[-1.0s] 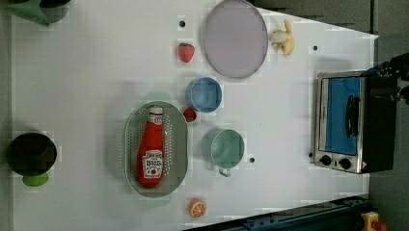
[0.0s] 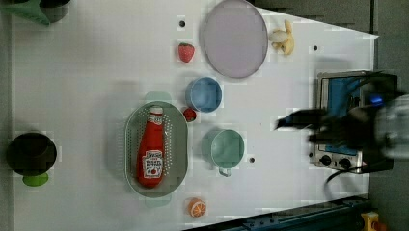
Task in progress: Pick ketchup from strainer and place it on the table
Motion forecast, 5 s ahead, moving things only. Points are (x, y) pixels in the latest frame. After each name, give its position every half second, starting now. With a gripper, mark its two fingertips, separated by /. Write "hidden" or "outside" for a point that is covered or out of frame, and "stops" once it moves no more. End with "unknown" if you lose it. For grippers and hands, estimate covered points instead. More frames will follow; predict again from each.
red ketchup bottle: (151, 152) (151, 152) (151, 152) (151, 152) (151, 151) (154, 146) (166, 150) (205, 127) (270, 91) (313, 95) (292, 111)
robot gripper: (276, 124)/(309, 138) (224, 142)/(246, 152) (172, 159)/(183, 166) (142, 167)/(150, 171) (139, 162)/(154, 164) (143, 156)/(157, 158) (156, 161)/(168, 163) (192, 140)/(204, 143) (258, 101)/(273, 110) (304, 99)/(322, 110) (286, 113)/(300, 124)

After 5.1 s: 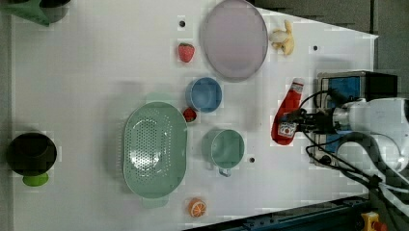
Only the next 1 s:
red ketchup bottle: (287, 115) (268, 118) (269, 118)
robot gripper: (282, 117)/(295, 128) (263, 119)/(280, 130) (291, 101)/(311, 115)

